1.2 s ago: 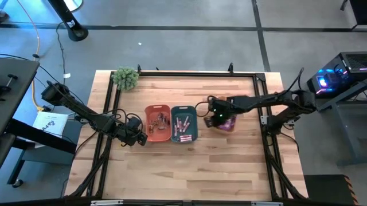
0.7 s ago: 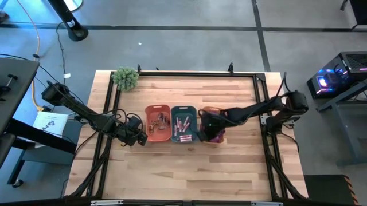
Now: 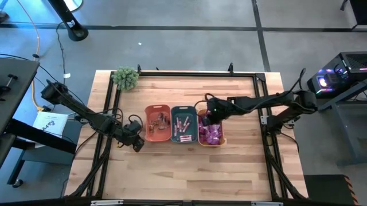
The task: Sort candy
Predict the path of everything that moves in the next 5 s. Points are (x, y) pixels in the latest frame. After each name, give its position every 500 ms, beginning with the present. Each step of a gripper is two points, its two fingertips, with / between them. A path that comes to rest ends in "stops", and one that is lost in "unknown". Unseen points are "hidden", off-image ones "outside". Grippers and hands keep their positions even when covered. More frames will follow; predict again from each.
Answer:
robot's left gripper: (143, 142)/(143, 142) (160, 124)/(160, 124) (155, 123)/(155, 123) (153, 119)/(153, 119) (153, 119)/(153, 119) (153, 119)/(153, 119) (149, 120)/(149, 120) (146, 119)/(146, 119) stops
robot's right gripper: (205, 123)/(205, 123) (205, 107)/(205, 107) (217, 94)/(217, 94) (220, 99)/(220, 99) (224, 105)/(224, 105) (224, 112)/(224, 112) (225, 120)/(225, 120) (229, 116)/(229, 116) stops

